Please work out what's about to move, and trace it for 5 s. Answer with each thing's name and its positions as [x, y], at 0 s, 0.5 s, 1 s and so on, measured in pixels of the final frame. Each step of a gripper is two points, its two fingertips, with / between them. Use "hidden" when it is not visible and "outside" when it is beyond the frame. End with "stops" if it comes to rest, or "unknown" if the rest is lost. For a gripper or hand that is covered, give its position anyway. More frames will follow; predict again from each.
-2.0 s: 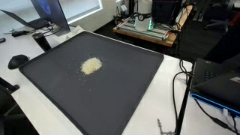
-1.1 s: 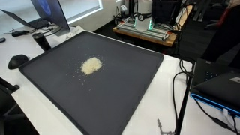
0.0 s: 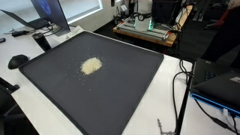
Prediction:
gripper: [113, 6]/[128, 9] [109, 18]/[124, 25] [103, 30]/[116, 42] [99, 45]/[112, 57] [93, 52]/[105, 64] [89, 53]/[100, 63] [92, 45]/[103, 52] [96, 35]/[107, 39] [92, 27]/[103, 28] [92, 27]/[102, 28] [88, 32]/[95, 32]

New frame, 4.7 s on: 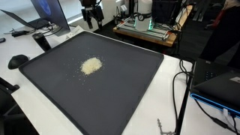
gripper: [91, 29]/[100, 29] [84, 35]/[89, 35] [76, 42]/[81, 42] [68, 49]/[75, 49] [66, 55]/[77, 57] [69, 57]/[82, 62] [76, 59]/[87, 67] [78, 57]/[87, 67] [81, 49]/[89, 58] [87, 39]/[96, 45] [92, 41]/[102, 42]

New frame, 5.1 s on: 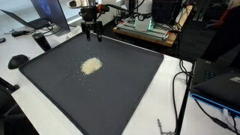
gripper: [90, 41]/[100, 42] [88, 45]/[97, 45] [90, 51]/[99, 51] [90, 52]/[99, 52] [87, 55]/[96, 58] [88, 58]/[98, 61] [90, 60]/[99, 63] [91, 63]/[95, 64] [92, 63]/[93, 63] stops

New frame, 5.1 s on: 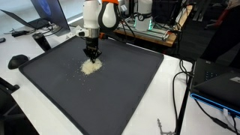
gripper: [92, 63]/[93, 63] [91, 62]/[93, 63] [87, 58]/[95, 61] [88, 53]/[98, 58] [91, 51]/[101, 58] [96, 49]/[106, 57] [95, 46]/[105, 56] [96, 45]/[106, 55] [96, 48]/[107, 59] [87, 49]/[99, 60] [80, 56]/[93, 66]

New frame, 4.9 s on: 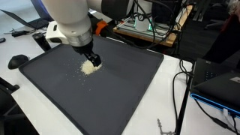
gripper: [82, 54]/[94, 65] [69, 60]/[83, 68] [67, 56]/[79, 60] [68, 53]/[77, 55] [64, 51]/[72, 50] [60, 50]/[69, 46] [62, 49]/[70, 46] [62, 46]/[68, 44] [66, 44]/[71, 41] [71, 42]/[76, 40] [81, 41]/[86, 39]

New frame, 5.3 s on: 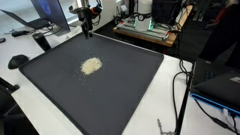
gripper: [88, 40]/[91, 38] [90, 37]/[93, 36] [90, 37]/[93, 38] [94, 37]/[99, 38] [100, 36]/[108, 39] [107, 43]/[116, 47] [104, 45]/[113, 49] [96, 43]/[106, 48] [87, 41]/[100, 47] [89, 37]/[104, 41] [88, 29]/[104, 33]

